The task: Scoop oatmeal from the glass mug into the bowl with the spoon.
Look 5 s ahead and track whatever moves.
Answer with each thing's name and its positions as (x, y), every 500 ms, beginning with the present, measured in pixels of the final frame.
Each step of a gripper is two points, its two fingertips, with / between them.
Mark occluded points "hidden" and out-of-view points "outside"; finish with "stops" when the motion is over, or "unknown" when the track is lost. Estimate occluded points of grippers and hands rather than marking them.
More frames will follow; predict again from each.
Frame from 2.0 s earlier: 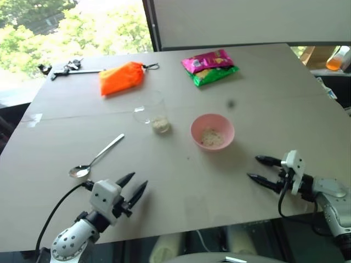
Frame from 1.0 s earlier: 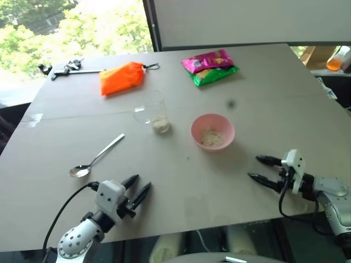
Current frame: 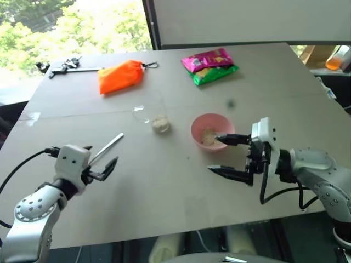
metal spoon: (97, 157) (94, 157) (97, 160) (119, 163) (161, 152) (174, 147) (174, 147) (183, 139) (184, 128) (182, 117) (184, 116)
glass mug with oatmeal: (154, 112) (152, 111) (150, 113) (149, 113) (151, 112) (149, 113) stops
left gripper: (92, 146)/(118, 157) (86, 154)/(106, 162) (93, 159)/(103, 162) (119, 162)/(121, 163) (160, 151)/(163, 153) (172, 146)/(175, 148) (173, 146)/(176, 148) (119, 129)/(136, 134) (104, 122)/(123, 125) (118, 116)/(133, 118) (122, 110)/(134, 112)
right gripper: (214, 138)/(207, 167) (212, 138)/(205, 168) (213, 136)/(205, 166) (210, 135)/(200, 161) (194, 131)/(180, 144) (184, 125)/(179, 128) (183, 123)/(180, 125) (194, 115)/(191, 116) (197, 102)/(195, 103) (197, 90)/(194, 92) (197, 89)/(195, 90)

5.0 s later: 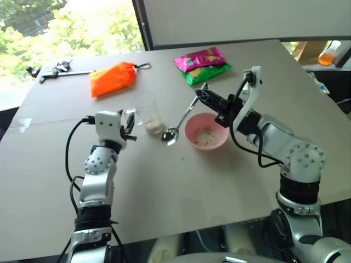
metal spoon: (184, 116) (184, 116) (190, 80) (182, 96) (174, 116) (177, 110) (186, 97) (192, 96) (208, 95) (223, 93) (217, 104)
glass mug with oatmeal: (147, 113) (147, 119) (155, 120) (172, 121) (174, 119) (172, 119) (171, 119) (171, 118) (165, 117) (160, 117) (155, 117)
left gripper: (122, 110)/(134, 112) (126, 110)/(132, 112) (135, 108)/(139, 111) (154, 102)/(157, 105) (157, 101)/(160, 104) (157, 102)/(159, 105) (155, 102)/(158, 105) (154, 103)/(157, 105) (147, 103)/(150, 106) (140, 104)/(144, 107) (135, 106)/(139, 108)
right gripper: (197, 89)/(195, 90) (197, 89)/(195, 91) (204, 50)/(201, 53) (184, 72)/(180, 75) (172, 99)/(169, 102) (183, 88)/(179, 91) (200, 73)/(197, 75) (212, 73)/(209, 75) (229, 72)/(225, 74) (246, 71)/(242, 73) (218, 84)/(214, 87)

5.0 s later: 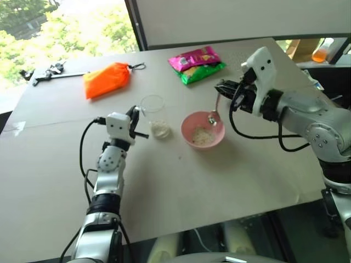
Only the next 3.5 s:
metal spoon: (217, 104) (207, 67) (172, 86) (159, 115) (158, 115) (158, 115) (160, 115) (163, 113)
left gripper: (135, 106)/(139, 108) (134, 106)/(137, 109) (133, 107)/(137, 110) (133, 108)/(138, 111) (133, 113)/(141, 116) (129, 118)/(138, 121) (117, 141)/(127, 144) (127, 177)/(135, 180)
right gripper: (218, 84)/(214, 87) (221, 41)/(218, 43) (181, 60)/(178, 62) (175, 61)/(171, 62) (209, 45)/(203, 46) (218, 49)/(213, 49) (233, 108)/(227, 112) (247, 168)/(240, 179)

